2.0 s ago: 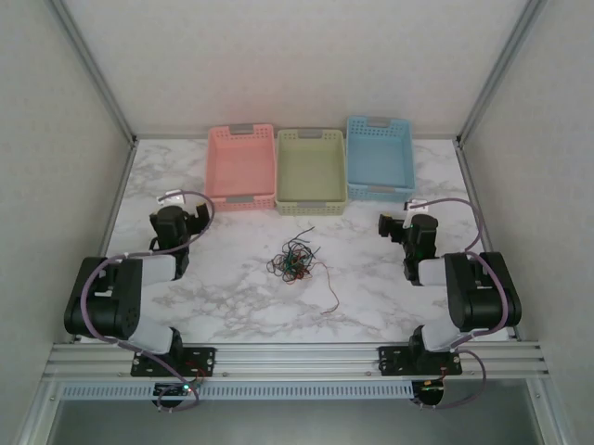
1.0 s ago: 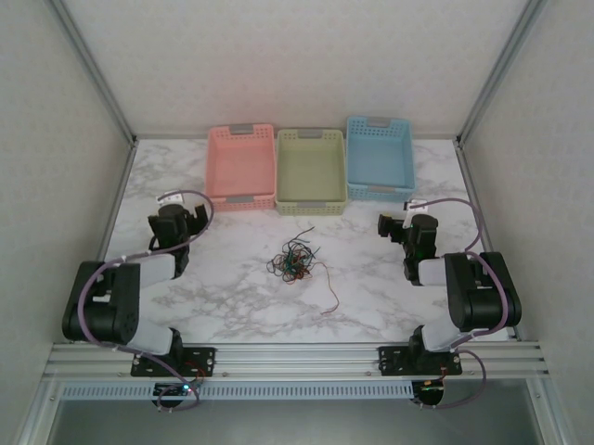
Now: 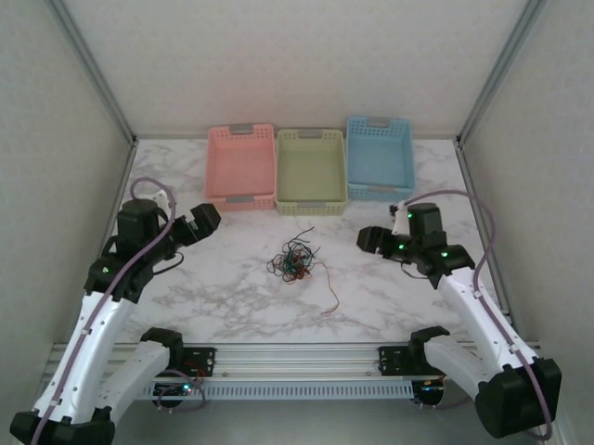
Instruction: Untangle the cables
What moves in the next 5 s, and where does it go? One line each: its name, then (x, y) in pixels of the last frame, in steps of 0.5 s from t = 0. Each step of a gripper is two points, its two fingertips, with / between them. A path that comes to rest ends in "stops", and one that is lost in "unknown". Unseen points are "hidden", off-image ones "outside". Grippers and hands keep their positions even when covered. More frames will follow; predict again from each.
tangled cable bundle: (292, 261) (292, 261) (292, 260) (291, 259) (279, 250) (329, 274) (338, 274) (333, 267) (343, 268) (342, 265) (322, 261)
long red cable: (311, 277) (311, 277) (310, 270) (308, 263) (296, 230) (321, 226) (327, 228) (326, 229) (336, 231) (336, 230) (328, 220)
short black cable: (296, 244) (296, 244) (293, 241) (289, 238) (268, 234) (336, 280) (350, 289) (344, 286) (350, 288) (348, 288) (336, 278)
short green cable: (293, 260) (293, 260) (292, 258) (292, 256) (277, 248) (332, 276) (341, 278) (334, 272) (344, 273) (343, 271) (324, 265)
long thin black cable: (292, 259) (292, 259) (292, 258) (291, 257) (279, 249) (330, 274) (339, 276) (333, 269) (343, 270) (342, 267) (323, 264)
robot's left gripper: (183, 224)/(211, 210) (180, 233)/(211, 226) (178, 234)/(210, 227) (185, 235)/(216, 229) (217, 240)/(242, 237) (245, 246)/(269, 246) (271, 264)/(293, 269) (287, 266)/(307, 271) (322, 271)/(344, 279) (331, 260)/(349, 266) (326, 262)/(327, 262)
robot's right gripper: (359, 237)/(378, 243) (325, 274)/(341, 274) (320, 265)/(323, 265) (321, 242)/(322, 242) (314, 175)/(314, 175) (315, 141)/(315, 141) (315, 164)/(315, 164) (324, 161)/(324, 161) (327, 160)/(327, 160) (326, 163)/(326, 163) (333, 161)/(334, 161)

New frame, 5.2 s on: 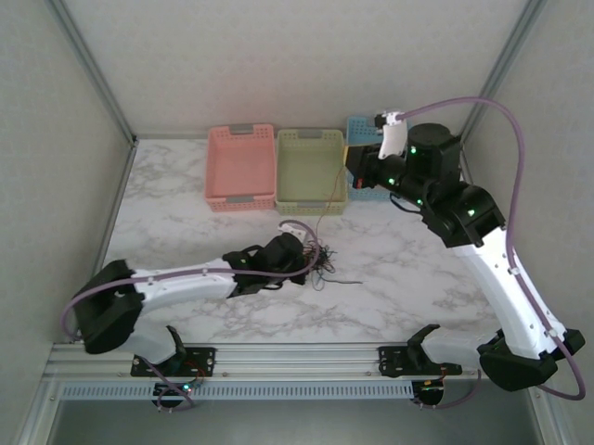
tangled cable bundle: (314, 260) (250, 232) (216, 222) (205, 220) (224, 226) (243, 224) (246, 220) (246, 219) (244, 214) (240, 210) (224, 218)
long red cable: (325, 216) (322, 185) (325, 178) (315, 192) (299, 233) (298, 248) (299, 250) (300, 250) (298, 244) (296, 241) (287, 243)
short black cable: (331, 273) (263, 254) (222, 250) (212, 248) (230, 254) (245, 254) (247, 248) (248, 243) (276, 206) (315, 182) (339, 184)
short green cable: (316, 262) (252, 237) (216, 227) (205, 225) (224, 230) (242, 228) (245, 224) (245, 223) (252, 212) (271, 193) (299, 193)
long thin black cable: (316, 262) (252, 234) (216, 223) (206, 222) (224, 227) (243, 224) (246, 220) (246, 219) (249, 211) (256, 203) (267, 207)
robot's left gripper: (305, 257)/(306, 258) (218, 237)/(219, 237) (179, 234)/(180, 234) (157, 229)/(158, 229) (190, 226)/(191, 226) (209, 219)/(209, 219) (212, 216)/(213, 216) (212, 216)/(212, 216) (206, 219)/(207, 219) (193, 223)/(193, 223) (178, 224)/(178, 224)
robot's right gripper: (347, 148)/(348, 148) (436, 122)/(436, 122) (488, 123)/(488, 123) (491, 122)/(491, 122) (373, 224)/(380, 226) (327, 227)/(341, 223) (256, 271)/(268, 265) (255, 267)/(255, 267) (312, 215)/(312, 215) (372, 183)/(372, 183) (393, 185)/(394, 185)

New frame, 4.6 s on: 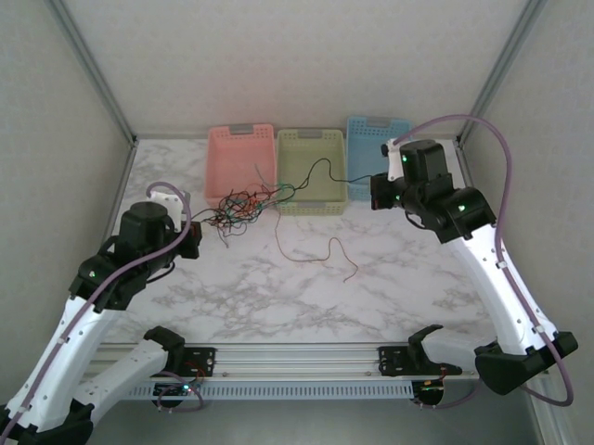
tangled cable bundle: (239, 210) (220, 221) (201, 232) (228, 241) (242, 286) (244, 297) stops
long red cable: (295, 241) (285, 244) (276, 247) (287, 255) (288, 265) stops
short black cable: (323, 178) (343, 185) (363, 192) (316, 192) (302, 211) (300, 200) (293, 195) (291, 195) (293, 188) (314, 176) (340, 186)
short green cable: (275, 189) (305, 194) (336, 199) (286, 198) (279, 219) (279, 206) (274, 199) (273, 200) (268, 197) (276, 196) (286, 207)
long thin black cable: (258, 201) (270, 209) (281, 217) (275, 217) (279, 237) (274, 225) (270, 220) (269, 220) (265, 217) (261, 218) (254, 222)
robot's left gripper: (190, 224)/(191, 224) (176, 224)/(176, 224) (162, 230)/(163, 230) (191, 236)/(191, 236) (198, 237)/(222, 238) (223, 229)/(244, 230) (252, 215)/(274, 218) (264, 207)/(282, 209) (270, 209)/(270, 209) (235, 221)/(235, 221) (208, 224)/(208, 224)
robot's right gripper: (376, 181)/(377, 181) (397, 190)/(397, 190) (407, 204)/(407, 204) (363, 202)/(363, 203) (347, 226)/(348, 226) (346, 213)/(346, 214) (340, 211)/(340, 211) (334, 212)/(334, 212) (334, 211)/(334, 211) (364, 170)/(364, 171) (392, 179)/(392, 179)

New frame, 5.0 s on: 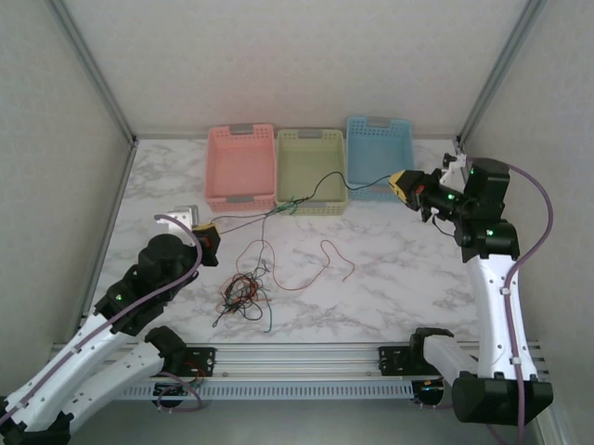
short black cable: (340, 186) (343, 196) (352, 137) (345, 128) (333, 161) (335, 179) (341, 199) (366, 180) (376, 143) (371, 150) (373, 163)
short green cable: (286, 207) (302, 217) (321, 140) (328, 142) (323, 188) stops
long thin black cable: (254, 222) (235, 229) (220, 234) (213, 240) (213, 240) (213, 237) (214, 237) (215, 237) (219, 236) (222, 234) (226, 231)
robot's left gripper: (208, 224)/(208, 224) (194, 233)/(194, 233) (179, 239)/(179, 239) (185, 240)/(185, 240) (197, 238)/(197, 238) (199, 237)/(199, 237) (202, 237)/(202, 237) (206, 239)/(206, 239) (210, 235)/(210, 235) (214, 233)/(215, 233) (222, 228)/(222, 228)
robot's right gripper: (392, 179)/(392, 179) (392, 194)/(392, 194) (406, 145)/(406, 146) (397, 143)/(397, 143) (380, 173)/(380, 173) (380, 182)/(380, 183) (376, 207)/(376, 208) (397, 182)/(398, 182) (399, 135)/(399, 135) (377, 135)/(396, 146) (360, 157)/(376, 164)

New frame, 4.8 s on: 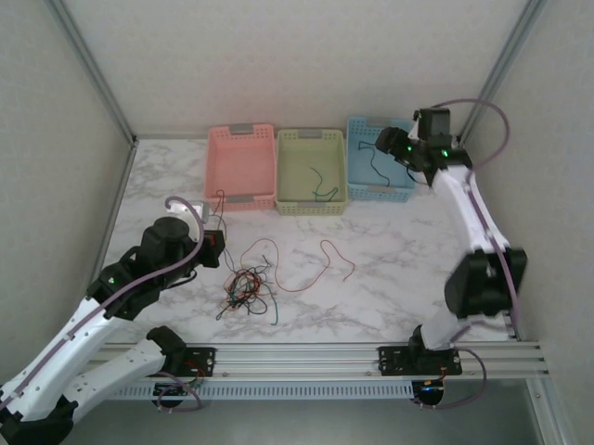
long thin black cable: (224, 233) (231, 227) (238, 222) (239, 215) (242, 218) (283, 183) (314, 147) (357, 139) (375, 141) (378, 154) (383, 165)
robot's left gripper: (217, 231)/(217, 231) (225, 216)/(225, 216) (230, 202)/(230, 202) (233, 199)/(233, 199) (215, 199)/(223, 199) (181, 217)/(213, 216) (189, 236)/(223, 235) (180, 241)/(215, 240) (178, 242)/(214, 241) (177, 245)/(213, 243) (187, 250)/(221, 246)
robot's right gripper: (382, 140)/(400, 151) (310, 234)/(324, 227) (254, 268)/(262, 247) (246, 250)/(255, 231) (254, 228)/(254, 228) (294, 169)/(294, 169) (326, 108)/(326, 108) (381, 84)/(381, 84) (386, 95)/(387, 95) (391, 116)/(391, 116) (376, 123)/(396, 129)

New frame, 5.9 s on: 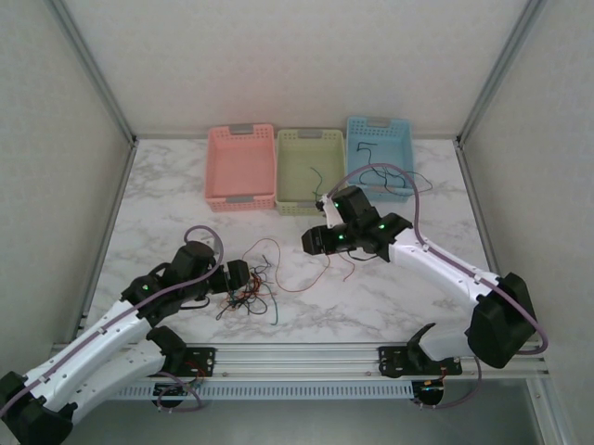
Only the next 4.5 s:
long thin black cable: (394, 180) (394, 180) (394, 180) (393, 179) (393, 178) (392, 179) (387, 173) (370, 147) (370, 166) (375, 167)
robot's right gripper: (304, 243)/(317, 241) (396, 180)/(415, 190) (423, 197)/(433, 212) (424, 179)/(432, 192) (426, 164)/(434, 179) (423, 176)/(430, 188) (422, 176)/(422, 176) (397, 112)/(397, 113) (378, 146)/(391, 154) (389, 137)/(405, 144)

